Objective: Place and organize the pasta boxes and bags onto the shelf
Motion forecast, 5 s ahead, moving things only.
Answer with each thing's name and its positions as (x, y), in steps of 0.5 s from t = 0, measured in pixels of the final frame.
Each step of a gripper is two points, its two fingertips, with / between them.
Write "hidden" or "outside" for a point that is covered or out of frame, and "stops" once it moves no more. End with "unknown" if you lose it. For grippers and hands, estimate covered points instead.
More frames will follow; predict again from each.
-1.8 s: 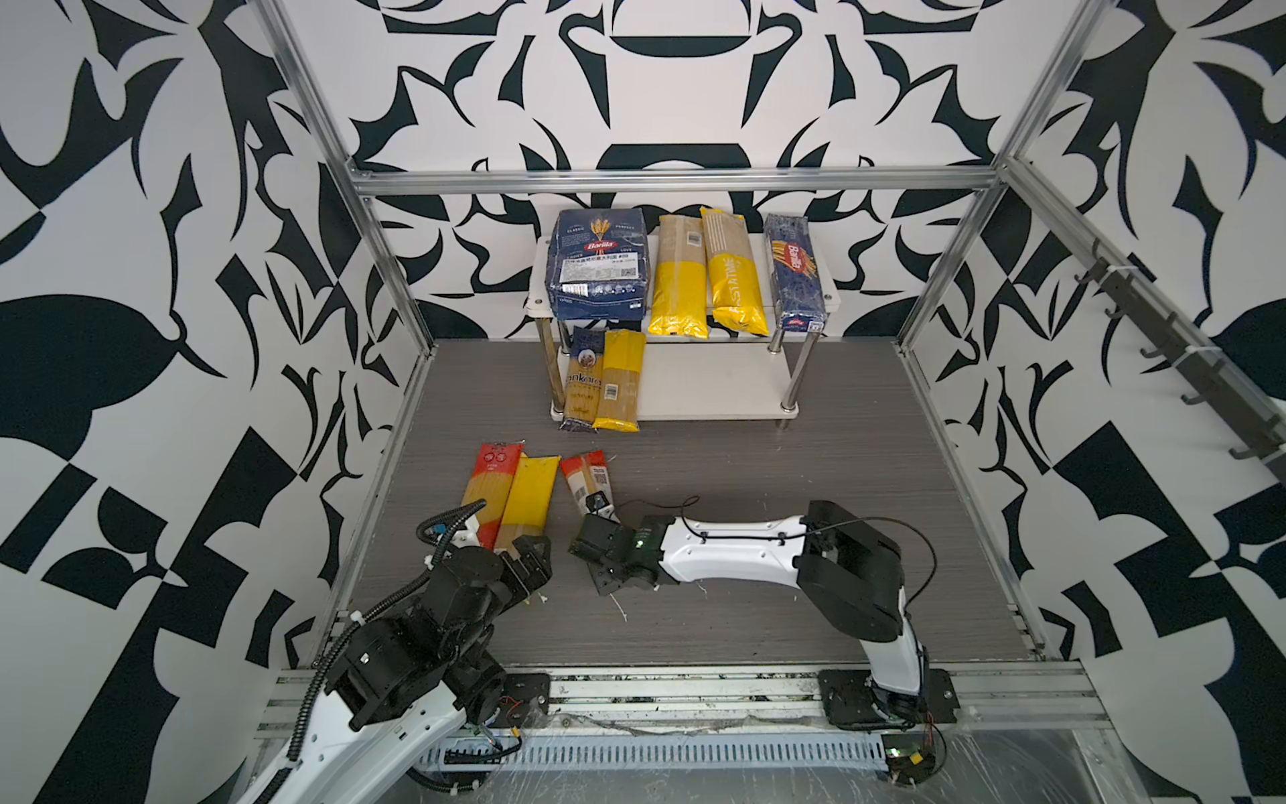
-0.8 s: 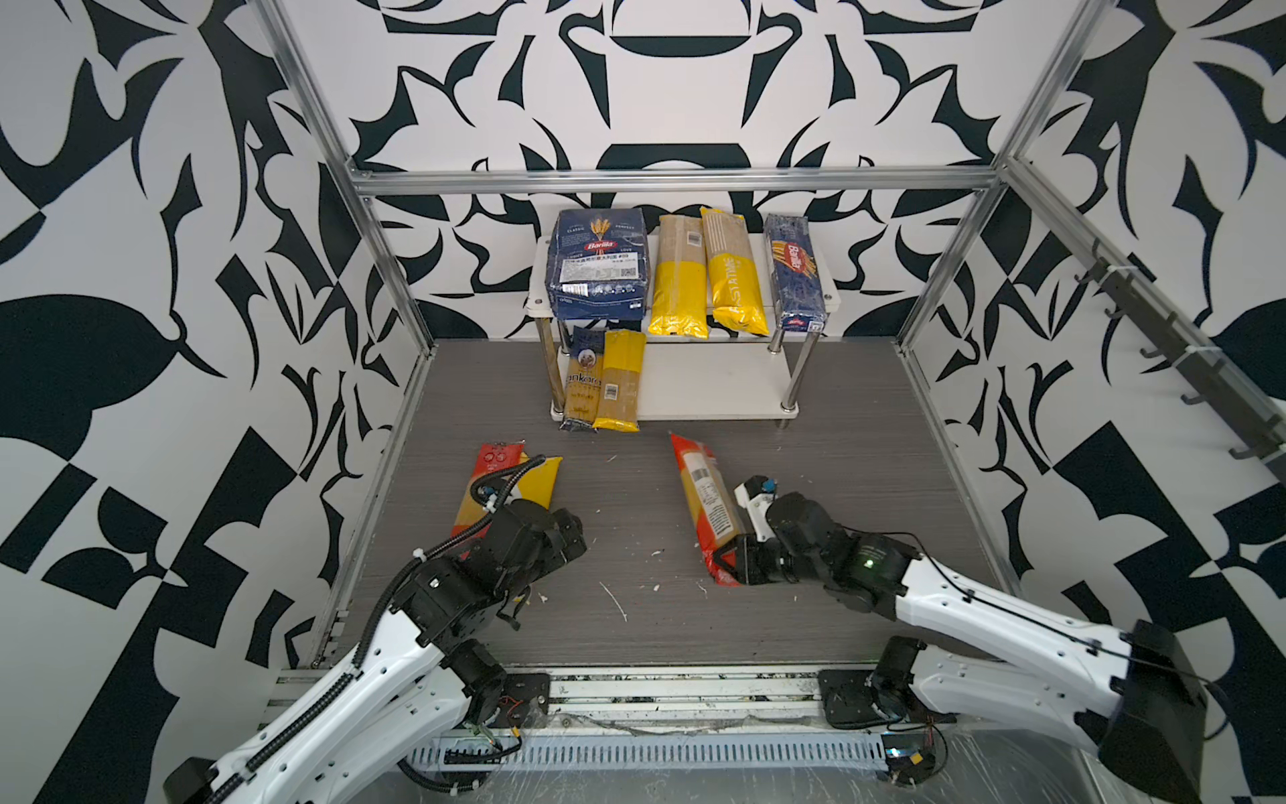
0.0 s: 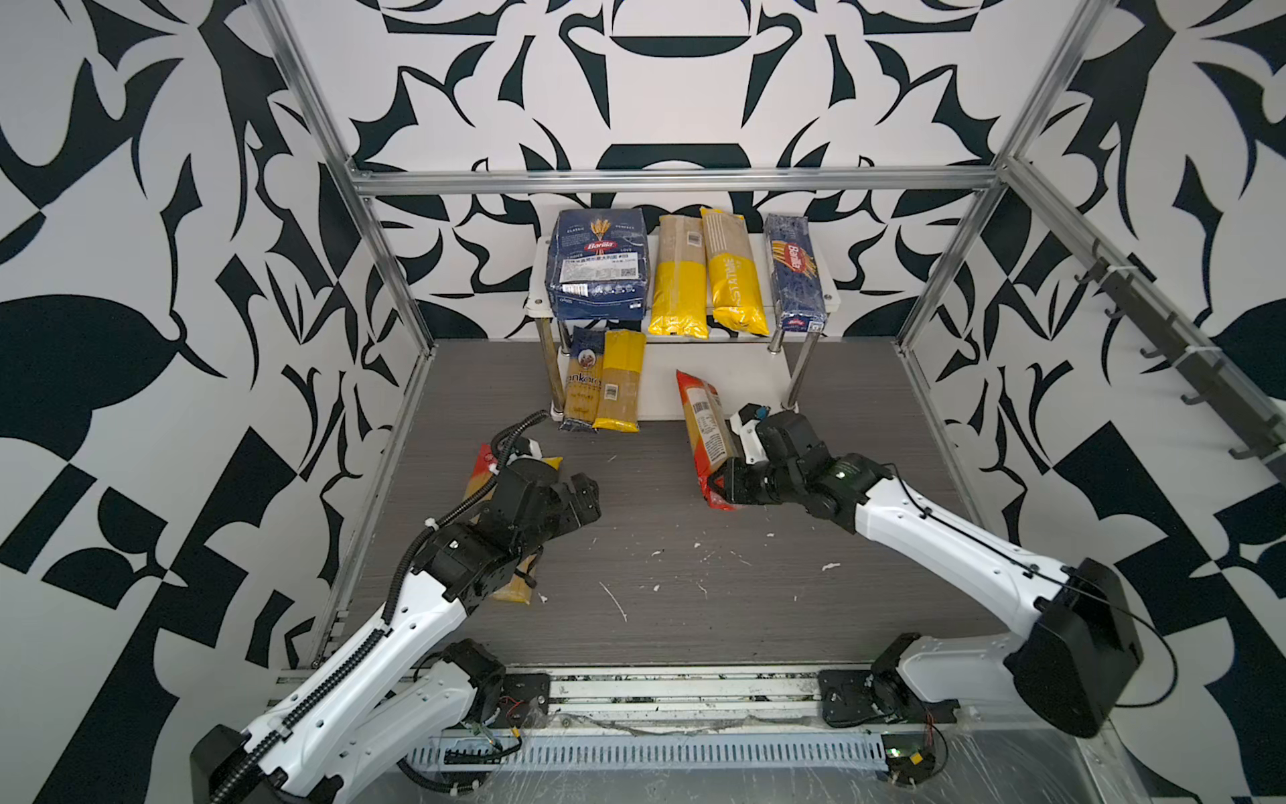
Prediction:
clear spaghetti bag with red ends: (707, 438) (679, 396) (661, 378) stops
yellow spaghetti bag: (522, 529) (522, 529) (522, 529) (522, 529) (531, 525) (552, 515) (573, 505) (601, 516) stops
robot's left gripper: (545, 505)/(596, 486) (535, 496)/(584, 475) (531, 497)/(578, 476) (514, 511)/(562, 486) (498, 548)/(547, 519) (505, 554)/(551, 524) (582, 530)/(622, 512) (574, 540)/(624, 516) (482, 539)/(527, 501) (474, 532)/(516, 493) (478, 530)/(518, 491)
robot's right gripper: (710, 479)/(720, 480) (674, 431)/(684, 432) (649, 403)/(667, 407) (645, 401)/(678, 411) (645, 468)/(681, 470) (677, 492)/(714, 491) (695, 497)/(732, 497) (696, 515)/(735, 512) (635, 541)/(674, 529) (598, 549)/(638, 529) (598, 562)/(634, 533)

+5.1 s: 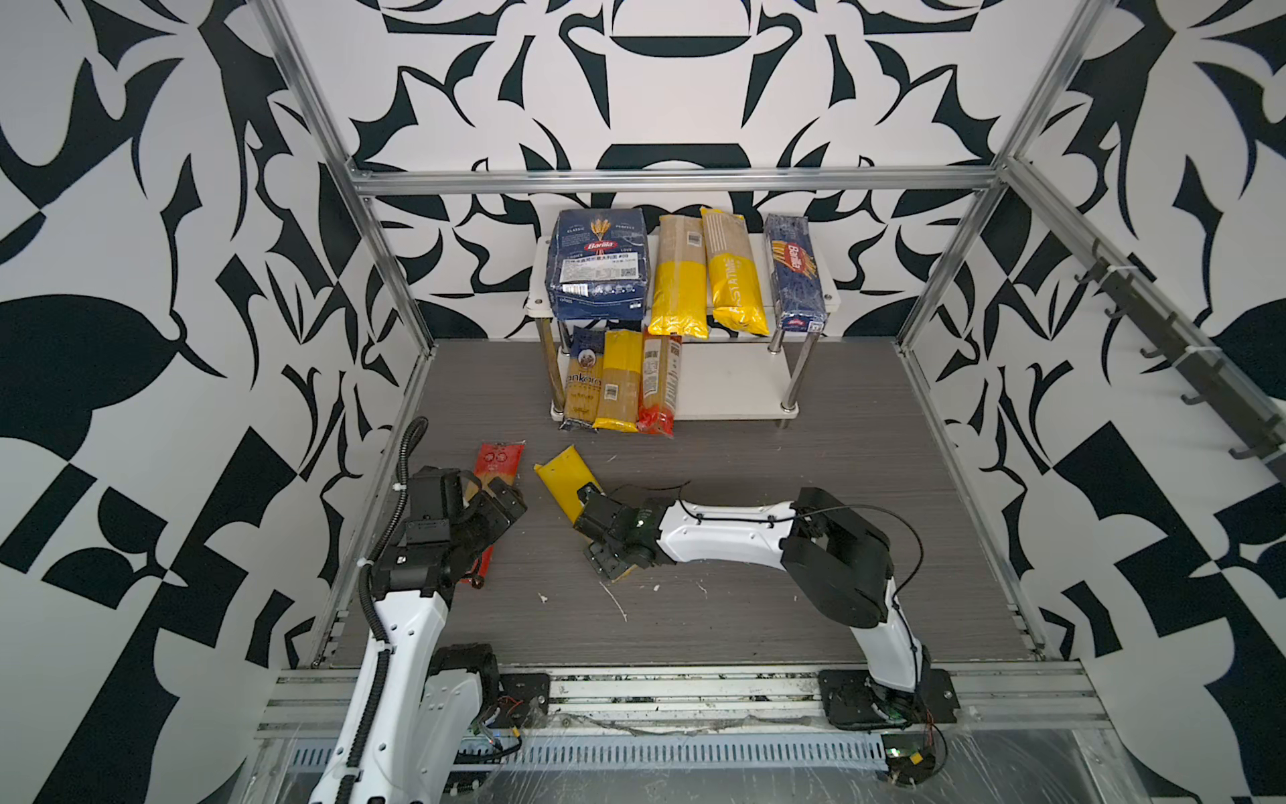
yellow spaghetti bag: (591, 513) (611, 521) (684, 540) (729, 512) (741, 464) (719, 418) (703, 388) stops
robot's left gripper: (479, 532)/(519, 493) (482, 533)/(520, 493) (494, 535)/(530, 495) (564, 528)/(612, 507) (594, 500)/(645, 486) (588, 484)/(640, 474) (563, 483)/(613, 468) (533, 496)/(582, 476) (498, 517)/(545, 487) (451, 538)/(491, 495) (445, 538)/(482, 498)
robot's right gripper: (600, 559)/(631, 534) (627, 564)/(641, 554) (697, 593)/(712, 588) (753, 557)/(769, 557) (741, 501)/(758, 501) (715, 447)/(731, 447) (697, 417)/(712, 418) (685, 406)/(710, 409) (694, 400)/(724, 406) (704, 480)/(735, 482) (725, 493)/(755, 495)

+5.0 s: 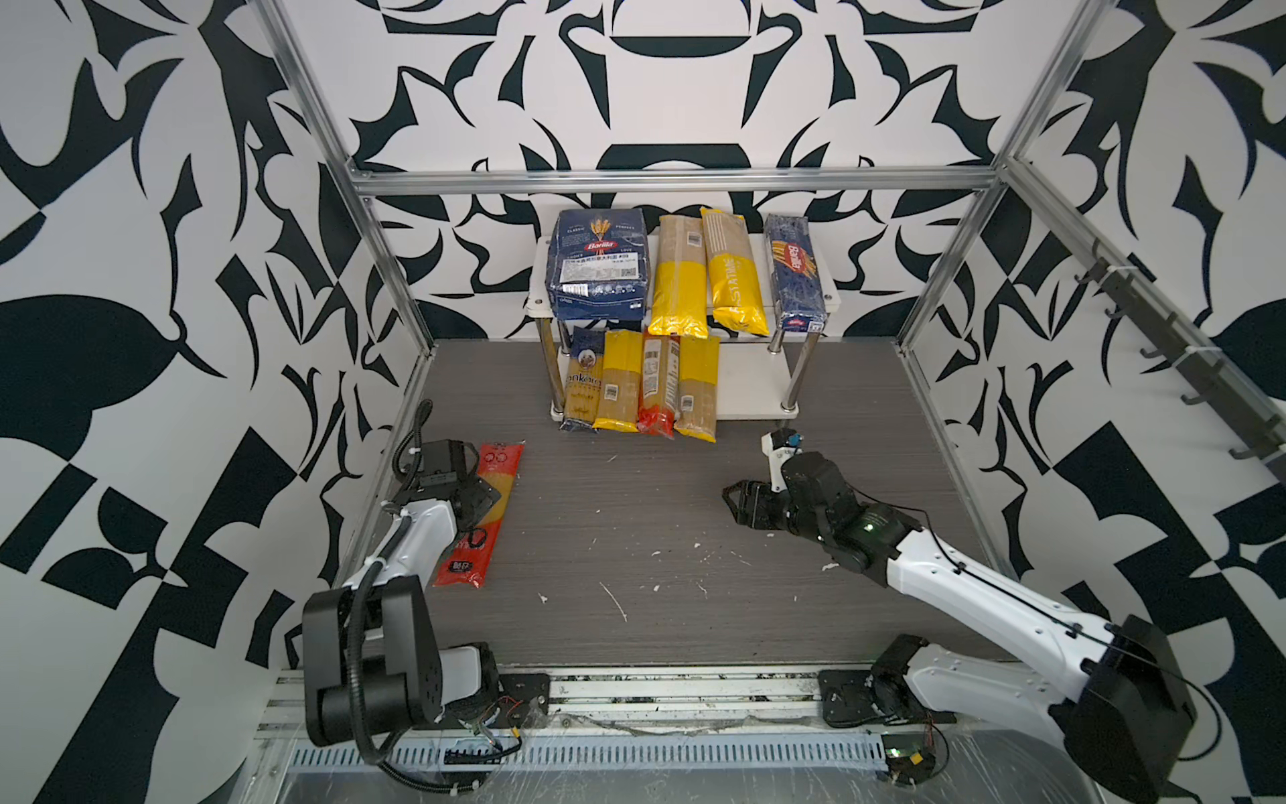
red spaghetti bag: (482, 513) (510, 505) (537, 503) (541, 503) (537, 503) (537, 504) (537, 505) (541, 500) (539, 500) (575, 521) (583, 521)
robot's left gripper: (444, 537)/(481, 497) (494, 530)/(531, 499) (525, 538)/(565, 507) (513, 551)/(556, 515) (530, 540)/(573, 508) (515, 538)/(557, 503) (534, 536)/(575, 504) (541, 535)/(585, 507) (546, 538)/(572, 524) (576, 555)/(587, 551) (556, 581)/(569, 578)
robot's right gripper: (724, 493)/(754, 495) (727, 495)/(757, 496) (708, 518)/(738, 515) (668, 525)/(698, 518) (666, 525)/(697, 517) (634, 540)/(665, 527) (651, 529)/(683, 517) (671, 528)/(703, 516) (691, 526)/(724, 515) (698, 528)/(731, 516) (719, 527)/(752, 516)

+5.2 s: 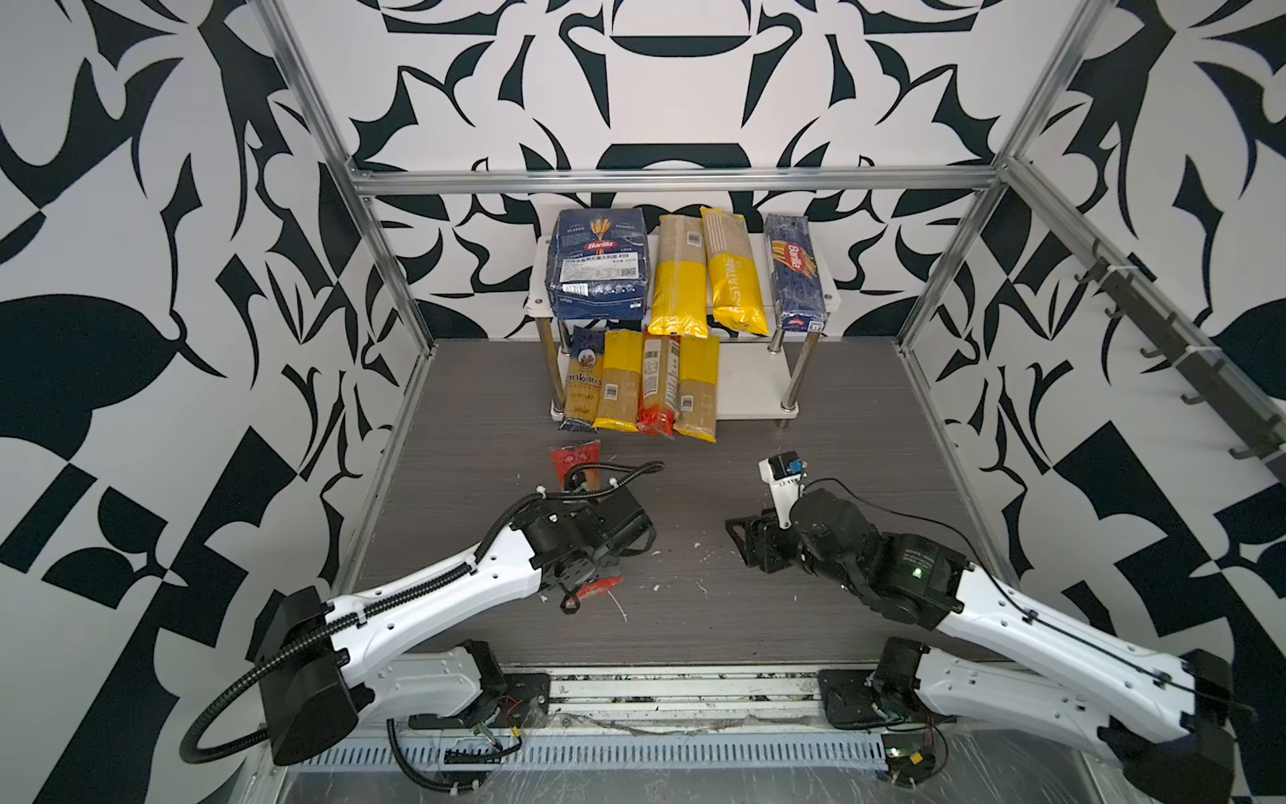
red spaghetti bag: (587, 521) (642, 482) (686, 441) (722, 406) (735, 394) stops
robot's left gripper: (581, 555)/(595, 553) (627, 515)/(641, 517) (673, 463)/(685, 465) (709, 434)/(721, 436) (720, 423)/(732, 425) (731, 412)/(742, 414) (733, 408)/(744, 410) (738, 378)/(771, 379) (727, 405)/(760, 407) (720, 417)/(753, 418) (733, 438)/(764, 441)
robot's right gripper: (727, 524)/(762, 515) (763, 521)/(800, 514) (806, 523)/(847, 519) (841, 523)/(886, 522) (854, 520)/(900, 520) (866, 518)/(914, 520) (876, 515)/(925, 518) (884, 515)/(933, 520) (883, 515)/(932, 520) stops

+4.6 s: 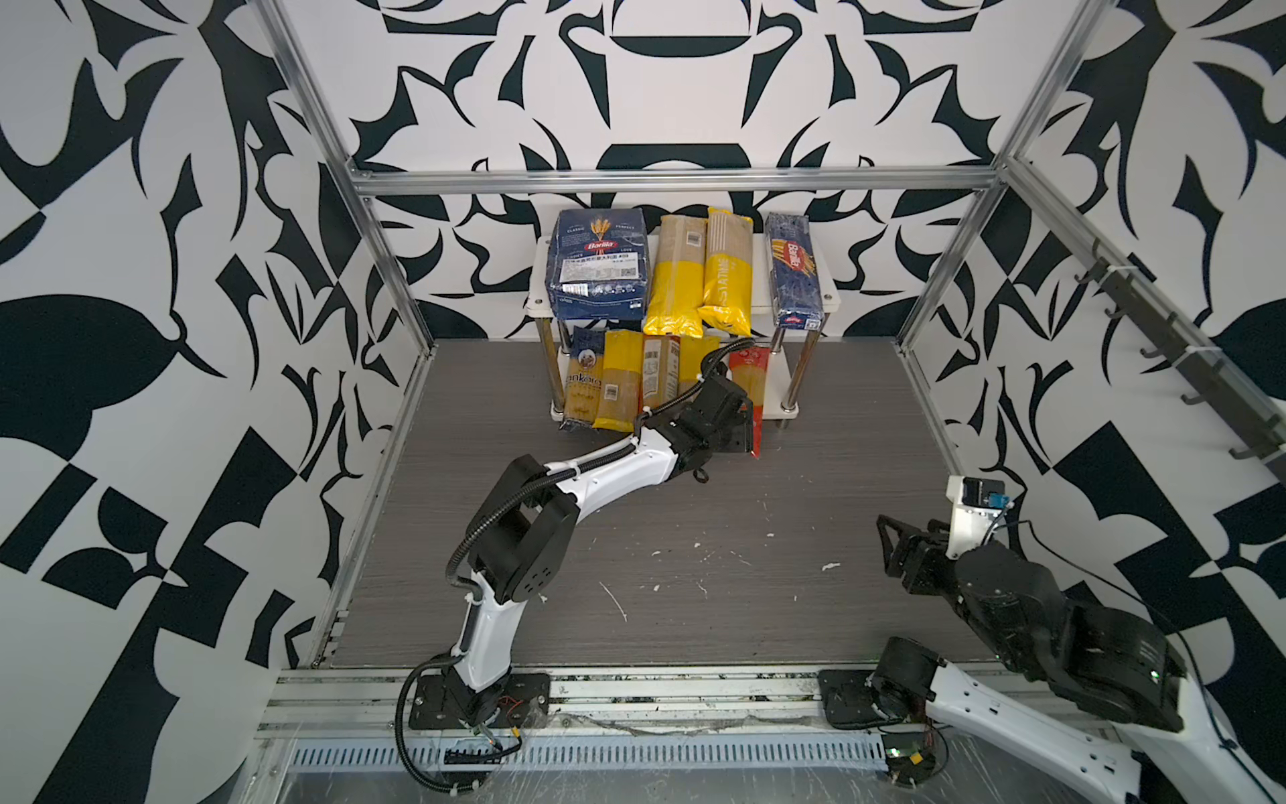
robot's left gripper: (720, 423)/(753, 425) (732, 446)/(761, 449) (744, 446)/(761, 448) (748, 443)/(765, 446) (737, 459)/(754, 461) (741, 437)/(758, 439) (723, 443)/(771, 451) (622, 471)/(677, 479) (485, 484)/(544, 474) (448, 469)/(502, 455) (446, 478)/(497, 462)
robot's right gripper: (875, 518)/(923, 522) (875, 518)/(923, 523) (881, 521)/(929, 527) (884, 521)/(932, 527) (883, 521)/(933, 527) (882, 520)/(932, 525) (873, 520)/(924, 524) (806, 509)/(857, 506) (757, 504)/(813, 492) (820, 472)/(880, 474) (875, 458)/(929, 477)

